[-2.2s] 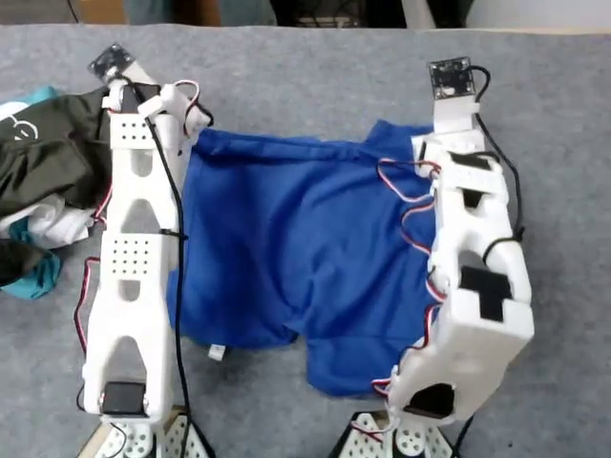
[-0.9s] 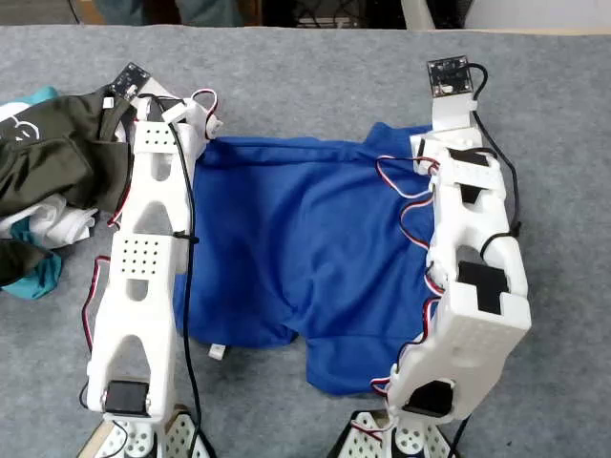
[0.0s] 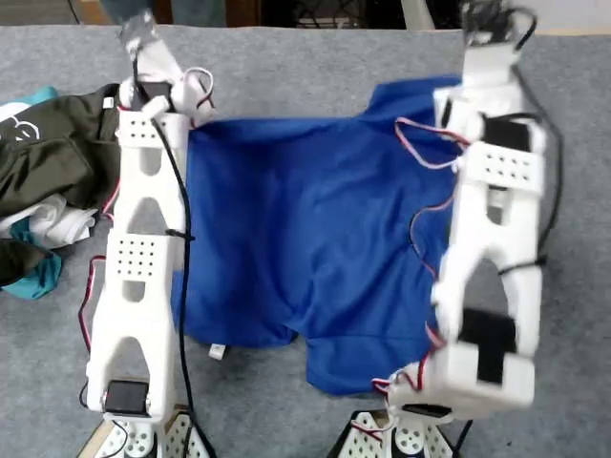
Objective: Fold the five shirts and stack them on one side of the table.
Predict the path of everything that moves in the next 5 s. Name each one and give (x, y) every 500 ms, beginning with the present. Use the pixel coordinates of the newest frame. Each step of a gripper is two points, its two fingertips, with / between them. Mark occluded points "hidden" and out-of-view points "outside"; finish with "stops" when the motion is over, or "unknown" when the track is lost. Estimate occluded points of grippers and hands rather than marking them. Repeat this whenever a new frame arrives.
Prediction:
blue T-shirt: (324, 234) (353, 153) (382, 186) (353, 179) (330, 179) (331, 206) (331, 233) (331, 242) stops
left gripper: (187, 134)/(193, 131) (166, 62)/(175, 57) (10, 103)/(21, 103) (107, 78)/(116, 76) (183, 71)/(191, 68) (179, 137)/(187, 135) (175, 204)/(183, 202) (164, 239)/(172, 237) (145, 239)/(158, 234) (145, 212)/(164, 204) (202, 182)/(220, 177)
right gripper: (445, 116)/(453, 116) (523, 48)/(535, 48) outside outside (461, 87)/(469, 85) (457, 164)/(464, 161) (453, 241)/(460, 238) (438, 307)/(444, 302) (438, 320)/(448, 312) (420, 315)/(438, 302) (378, 316)/(395, 303)

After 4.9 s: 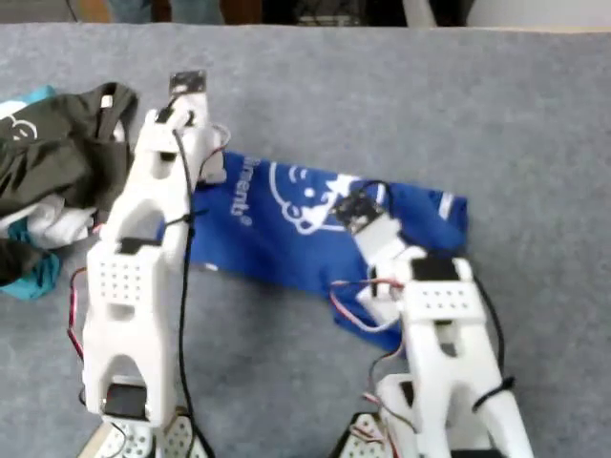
left gripper: (201, 183)/(221, 177) (204, 178)/(219, 174) (206, 174)/(217, 170) (208, 169)/(216, 167) (208, 169)/(216, 167) (208, 169)/(216, 167) (208, 169)/(216, 167) (208, 169)/(216, 167) (205, 142)/(222, 135) (163, 149)/(184, 140) (140, 269)/(160, 265)
right gripper: (379, 316)/(396, 303) (375, 315)/(389, 303) (371, 313)/(381, 303) (368, 312)/(373, 303) (382, 295)/(391, 285) (397, 278)/(409, 266) (440, 222)/(448, 215) (464, 195)/(473, 188) (477, 219)/(493, 198) (409, 324)/(420, 300) (391, 343)/(399, 317)

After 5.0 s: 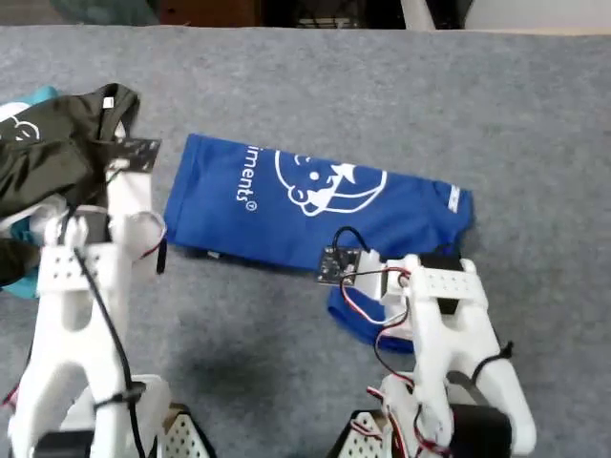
blue T-shirt: (330, 233) (327, 227) (319, 215) (309, 202) stops
left gripper: (140, 269)/(160, 265) (124, 281)/(140, 277) (124, 281)/(138, 277) (124, 281)/(138, 277) (124, 285)/(138, 281) (124, 285)/(138, 282) (123, 286)/(138, 282) (121, 284)/(139, 278) (120, 281)/(140, 275) (123, 274)/(146, 267) (149, 245)/(169, 241)
right gripper: (391, 343)/(399, 317) (399, 299)/(403, 292) (399, 247)/(404, 240) (397, 203)/(404, 196) (392, 206)/(409, 194) (389, 256)/(407, 241) (379, 233)/(395, 220) (391, 222)/(405, 210) (402, 211)/(414, 201) (414, 198)/(424, 189) (424, 175)/(436, 168)

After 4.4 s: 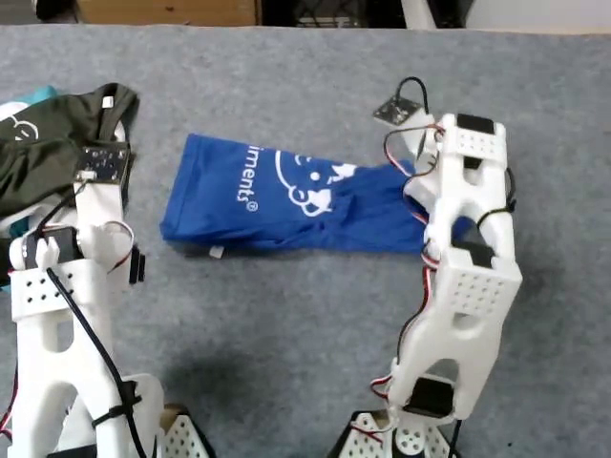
blue T-shirt: (309, 201) (309, 201) (309, 201) (296, 199) (263, 195) (286, 196) (325, 199) (323, 200) (322, 200) (322, 200) (339, 196)
left gripper: (118, 280)/(141, 272) (144, 251)/(164, 246) (169, 222)/(188, 221) (170, 196)/(185, 195) (134, 173)/(143, 170) (221, 179)/(229, 177) (339, 191)/(347, 192) (293, 163)/(309, 161) (248, 134)/(270, 130) (199, 160)/(219, 155) (184, 200)/(200, 194)
right gripper: (411, 202)/(422, 194) (422, 180)/(434, 172) (433, 158)/(445, 151) (467, 139)/(480, 134) (536, 127)/(549, 123) (560, 126)/(573, 123) (573, 129)/(586, 126) (522, 127)/(538, 123) (470, 126)/(490, 121) (370, 162)/(384, 155) (380, 163)/(389, 157)

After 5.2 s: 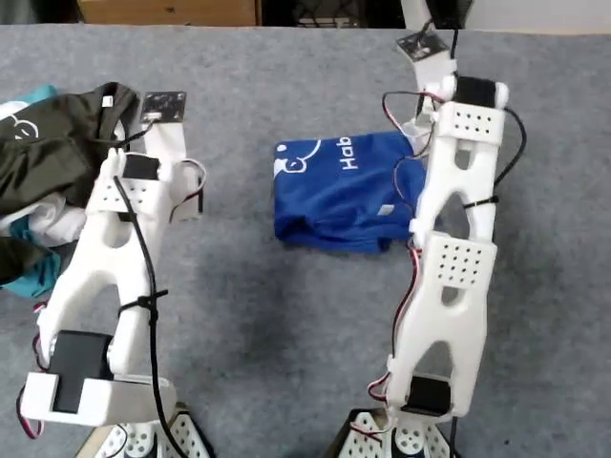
blue T-shirt: (349, 193) (346, 194) (340, 196) (323, 200) (313, 204) (313, 205) (313, 205) (313, 205) (313, 205) (313, 205) (368, 195)
left gripper: (187, 216)/(201, 210) (244, 214)/(256, 210) (285, 213)/(295, 212) (263, 215)/(272, 214) (246, 208)/(257, 208) (247, 194)/(260, 192) (248, 180)/(264, 177) (195, 224)/(214, 219) (107, 305)/(128, 299) (99, 333)/(115, 328) (99, 334)/(115, 329)
right gripper: (416, 153)/(424, 148) (453, 172)/(467, 165) (483, 187)/(501, 179) (478, 183)/(496, 175) (466, 177)/(485, 169) (435, 193)/(454, 184) (404, 209)/(424, 198) (377, 217)/(399, 208) (352, 219)/(378, 215) (334, 223)/(359, 213) (398, 209)/(416, 202)

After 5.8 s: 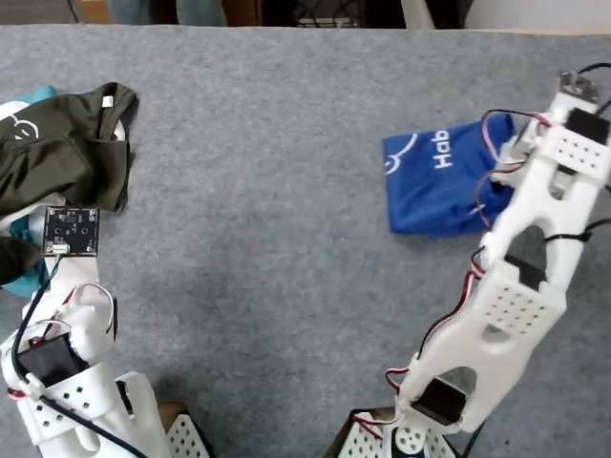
blue T-shirt: (456, 178) (477, 185) stops
dark olive T-shirt: (48, 162) (48, 162) (48, 162) (48, 162) (72, 181) (232, 239) (236, 248) (234, 252) (239, 253) (267, 256) (289, 260)
left gripper: (99, 336)/(115, 331) (69, 321)/(87, 312) (0, 301)/(11, 291) (2, 262)/(9, 257) (84, 217)/(94, 210) (243, 284)/(250, 277) (190, 281)/(230, 245) (95, 319)/(129, 294) (86, 326)/(113, 303) (146, 285)/(175, 262) (194, 253)/(224, 229)
right gripper: (499, 185)/(507, 185) (515, 189)/(522, 189) (524, 177)/(543, 181) (497, 165)/(518, 169) (510, 139)/(532, 143) (500, 135)/(522, 139) (436, 137)/(457, 136) (329, 193)/(349, 183) (263, 258)/(280, 245) (328, 253)/(340, 244) (380, 248)/(388, 243)

